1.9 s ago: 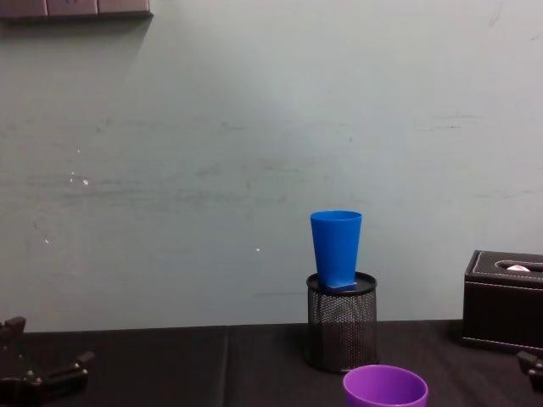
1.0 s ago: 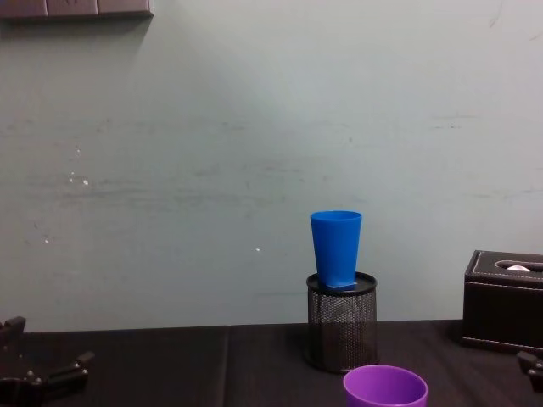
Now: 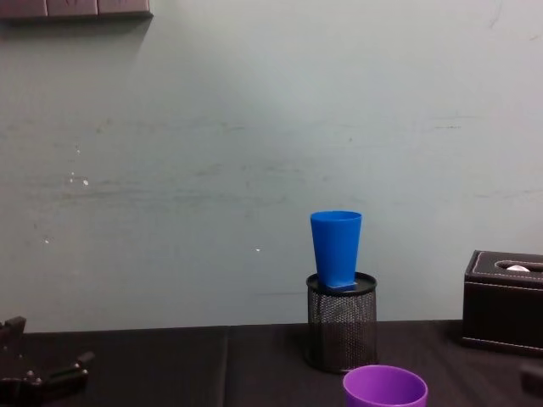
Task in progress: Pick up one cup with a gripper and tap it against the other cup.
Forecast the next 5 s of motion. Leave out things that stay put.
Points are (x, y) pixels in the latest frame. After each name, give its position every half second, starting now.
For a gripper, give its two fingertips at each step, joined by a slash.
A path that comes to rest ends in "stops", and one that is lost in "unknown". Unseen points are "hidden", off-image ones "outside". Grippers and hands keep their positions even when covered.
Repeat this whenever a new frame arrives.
robot's right gripper: (523, 377)/outside outside outside outside/(437, 402) outside/(405, 389) outside/(395, 380) outside/(395, 379) outside/(396, 379) outside/(389, 383) stops

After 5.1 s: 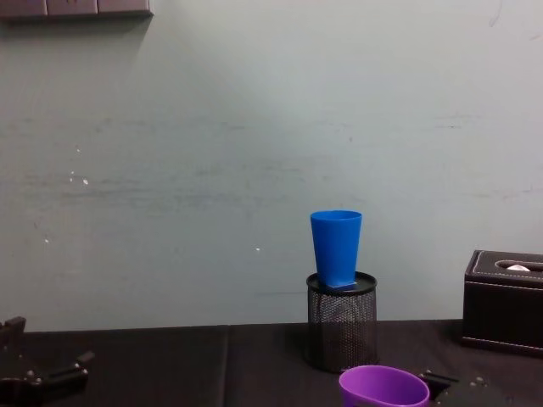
purple plastic cup: (384, 405) (390, 371) (392, 286) (387, 254) (384, 249) (385, 250) (385, 250) (385, 250) (382, 251) (373, 254) (365, 257)
robot's right gripper: outside/(388, 384) (364, 361)/(394, 337) (365, 260)/(395, 246) (359, 227)/(390, 216) (357, 223)/(388, 211) (357, 224)/(388, 212) (357, 224)/(388, 212) (357, 224)/(388, 212) (357, 224)/(388, 212) (354, 245)/(385, 234) (342, 242)/(376, 234)

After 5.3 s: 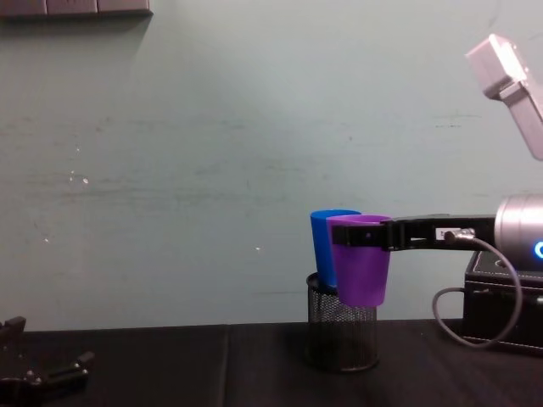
purple plastic cup: (360, 259) (356, 258) (353, 258) (351, 256) (349, 254) (348, 251) stops
robot's right gripper: (335, 235)/(369, 229) (333, 234)/(368, 229) (329, 235)/(363, 232) (328, 232)/(362, 229) (326, 230)/(361, 227) (326, 227)/(359, 224) stops

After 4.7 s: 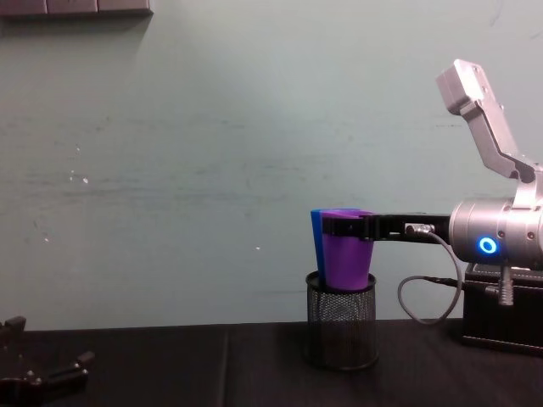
purple plastic cup: (347, 248) (347, 248) (345, 248) (349, 242) (353, 236) (359, 237) (373, 266) (387, 295) stops
robot's right gripper: (325, 225)/(359, 223) (325, 225)/(359, 223) (324, 225)/(358, 222) (322, 212)/(356, 209) (321, 207)/(354, 203) (336, 208)/(369, 203) (361, 232)/(396, 224) (357, 266)/(392, 256) stops

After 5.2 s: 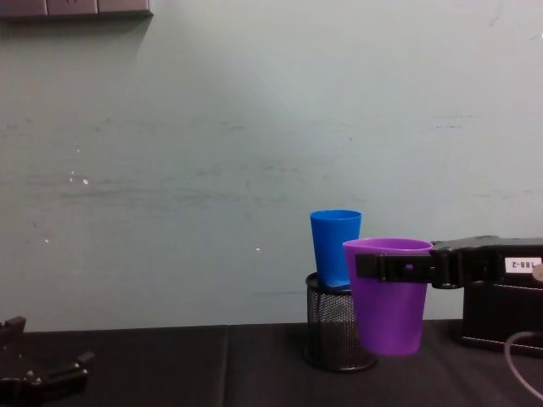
purple plastic cup: (389, 294) (388, 307) (389, 363) (391, 384) (392, 395) (394, 402) stops
robot's right gripper: (358, 265)/(393, 255) (358, 271)/(392, 260) (361, 342)/(396, 322) (362, 390)/(398, 366) (365, 400)/(401, 376) (365, 402)/(402, 379) outside/(409, 375) outside/(410, 374) (378, 314)/(435, 293) (449, 337)/(520, 327) (443, 350)/(513, 339)

